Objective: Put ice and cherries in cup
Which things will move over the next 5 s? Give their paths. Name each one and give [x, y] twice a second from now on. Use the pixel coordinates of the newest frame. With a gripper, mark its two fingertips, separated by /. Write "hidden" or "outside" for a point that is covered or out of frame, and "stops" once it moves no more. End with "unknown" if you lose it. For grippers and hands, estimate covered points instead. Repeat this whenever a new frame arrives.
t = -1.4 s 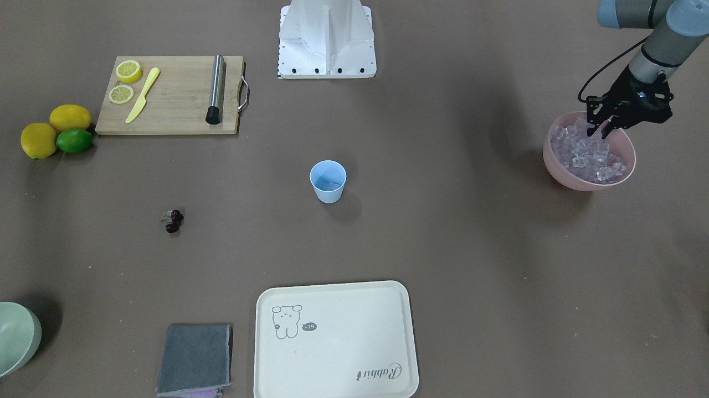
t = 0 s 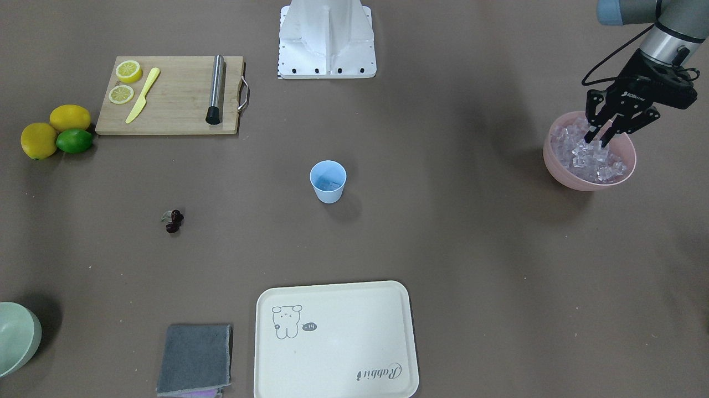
clear ice cube: [595, 144] [495, 154] [396, 165] [337, 171] [334, 171] [332, 171] [332, 170] [333, 171] [333, 177] [333, 183] [333, 184]
robot's left gripper: [597, 146]/[585, 143] [503, 173]/[490, 168] [365, 168]/[352, 163] [330, 178]/[317, 174] [329, 174]/[317, 171] [342, 172]/[330, 169] [340, 170]/[328, 166] [335, 168]/[322, 164] [347, 166]/[307, 154] [387, 188]/[343, 179] [447, 200]/[399, 191]
robot's right gripper: outside outside outside outside outside outside outside outside outside outside [99, 197]/[47, 208]

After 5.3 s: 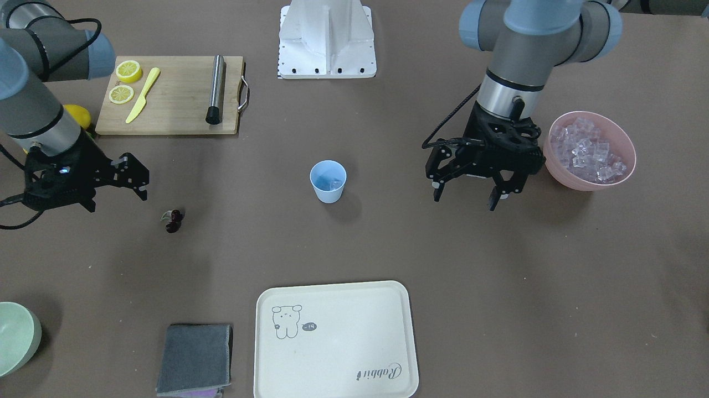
dark cherries: [173, 221] [173, 221] [173, 221] [173, 221] [174, 222] [175, 222] [190, 215] [216, 202] [243, 190] [270, 180] [297, 171]
robot's left gripper: [487, 207]/[437, 198] [506, 210]/[456, 201] [506, 210]/[456, 201] [505, 209]/[454, 200] [503, 208]/[453, 199] [500, 207]/[450, 197] [500, 206]/[450, 197] [502, 207]/[452, 197] [508, 208]/[458, 199] [514, 208]/[465, 200] [517, 207]/[468, 200]
robot's right gripper: [144, 197]/[96, 208] [175, 218]/[133, 228] [187, 222]/[147, 232] [191, 218]/[154, 227] [187, 220]/[164, 226] [179, 223]/[174, 224] [176, 214]/[171, 215] [204, 199]/[200, 200] [259, 181]/[256, 182] [308, 159]/[304, 160] [325, 152]/[322, 153]

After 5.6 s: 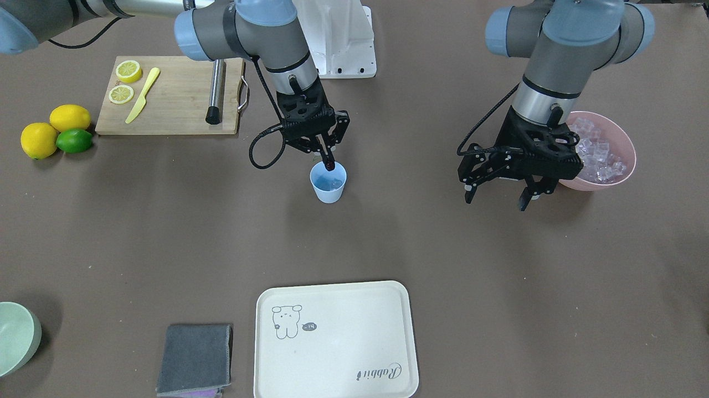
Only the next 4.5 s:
dark cherries: [329, 161] [326, 171] [323, 180] stops
robot's left gripper: [518, 207]/[470, 200] [518, 208]/[469, 200] [517, 207]/[469, 200] [522, 210]/[473, 203] [554, 228]/[502, 225] [635, 231]/[581, 230] outside outside outside outside
robot's right gripper: [332, 160]/[328, 161] [331, 164]/[328, 165] [333, 170]/[325, 172] [341, 163]/[301, 172] [272, 172]/[223, 178] [133, 189]/[75, 197] outside outside outside outside

